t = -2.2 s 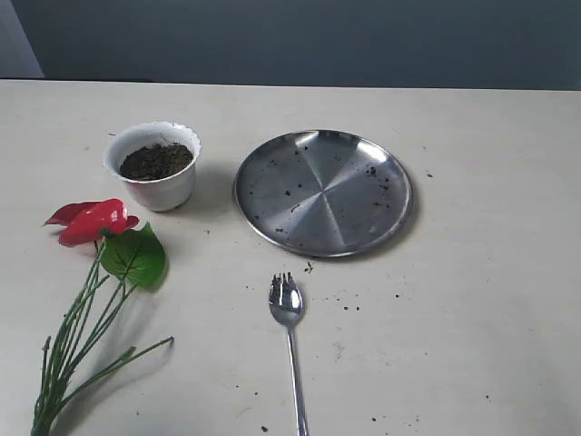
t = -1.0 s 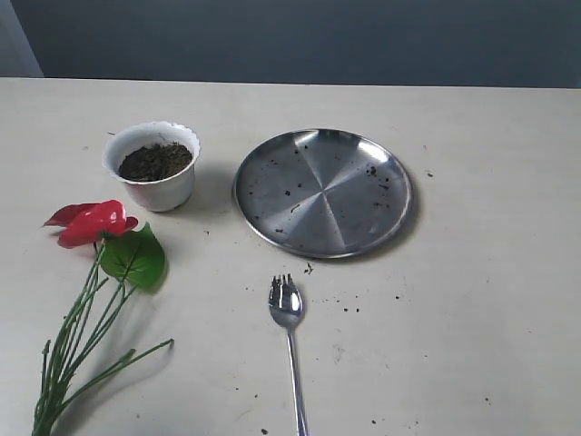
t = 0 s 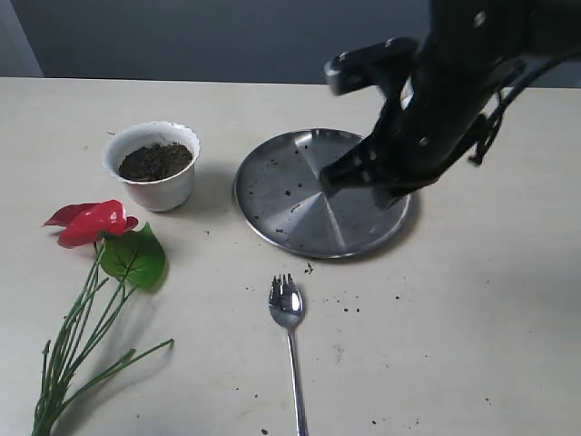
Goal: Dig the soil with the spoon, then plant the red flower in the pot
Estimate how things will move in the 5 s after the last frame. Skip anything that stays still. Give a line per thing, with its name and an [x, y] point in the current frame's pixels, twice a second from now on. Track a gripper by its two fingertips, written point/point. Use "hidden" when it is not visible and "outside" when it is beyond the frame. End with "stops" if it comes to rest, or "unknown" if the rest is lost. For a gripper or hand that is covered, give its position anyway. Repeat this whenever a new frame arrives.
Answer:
metal spork-style spoon: [290, 351] [290, 351] [290, 351] [290, 351] [290, 351] [293, 352] [313, 354] [314, 331] [304, 224] [274, 89] [219, 81]
robot's right gripper: [384, 200]/[384, 200] [282, 299]/[286, 297] [279, 374]/[316, 357] [272, 367]/[309, 353] [275, 371]/[313, 358] [285, 374]/[323, 361] [302, 376]/[339, 362] [329, 364]/[333, 362] [285, 244]/[287, 242] [270, 76]/[270, 72] [214, 89]/[211, 87]

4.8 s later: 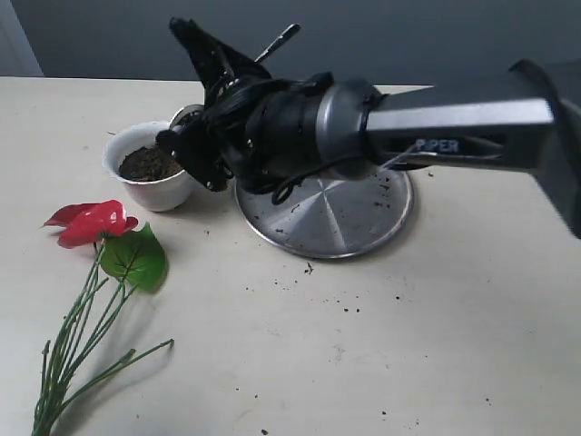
metal spork-style spoon: [232, 81] [198, 81] [182, 89] [178, 103] [173, 116] [184, 111] [173, 100] [176, 109] [181, 102] [182, 101] [203, 59]
robot's right gripper: [239, 84]/[237, 81] [179, 54]/[176, 51] [195, 86]/[192, 84] [176, 103]/[173, 101] [182, 116]/[179, 115] [202, 102]/[199, 100] [182, 105]/[179, 104] [185, 105]/[182, 104] [186, 95]/[184, 94] [182, 113]/[179, 112] [191, 61]/[190, 57]

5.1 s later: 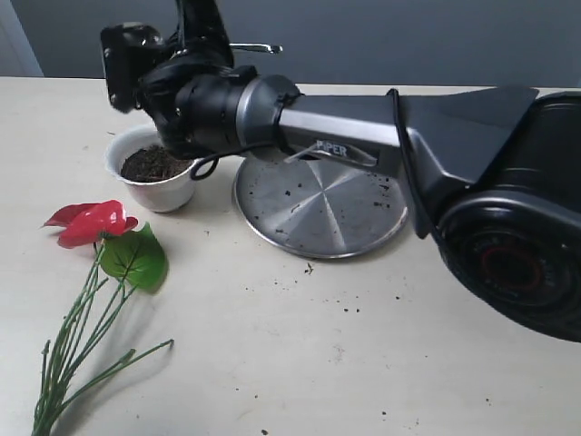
metal spork-style spoon: [207, 51] [287, 122] [318, 180] [316, 190] [311, 200] stops
red flower with green leaf and stems: [95, 307] [95, 307] [95, 307] [95, 307] [95, 307] [95, 307] [95, 307] [95, 307] [93, 305] [83, 296] [47, 258]
robot's right gripper: [213, 47]/[213, 44] [289, 131]/[292, 129] [326, 198]/[328, 197] [320, 197]/[325, 195] [306, 189]/[328, 180] [142, 226]/[173, 214] [70, 270]/[119, 263] [66, 278]/[113, 278] [72, 286]/[117, 290] [64, 262]/[68, 263] [12, 222]/[15, 222]

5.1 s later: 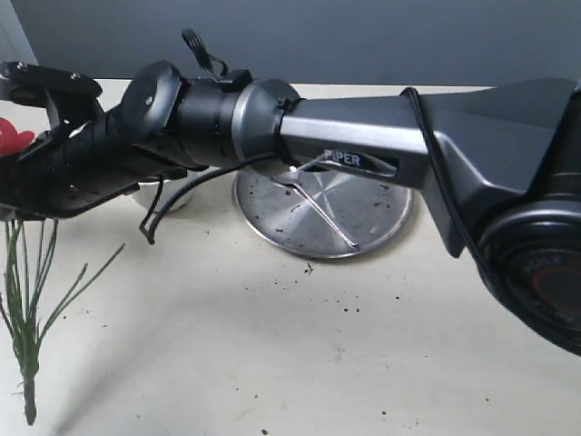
red flower with green leaf and stems: [38, 249] [69, 133] [145, 5] [141, 18] [137, 31] [133, 44] [129, 58] [127, 65] [125, 69] [131, 66] [136, 63]
robot's right gripper: outside/[3, 207] outside outside outside [119, 27]/[121, 25] [109, 9]/[111, 8] [106, 52]/[108, 51] [123, 79]/[126, 78] [122, 84]/[124, 84] [141, 122]/[143, 122] [165, 137]/[167, 137]

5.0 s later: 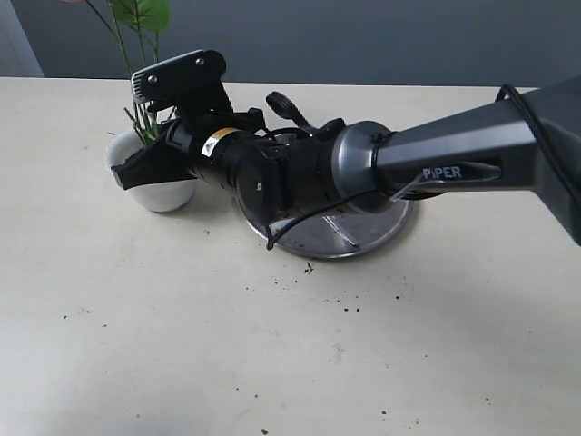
red flower with green leaf and stems: [136, 63] [140, 74] stops
robot's right gripper: [165, 137]/[167, 137] [161, 163]/[176, 157] [150, 151]/[176, 140] [140, 150]/[178, 132] [118, 119]/[170, 99] [113, 74]/[169, 54] [226, 39]/[226, 39] [267, 80]/[267, 80] [271, 48]/[272, 48] outside outside

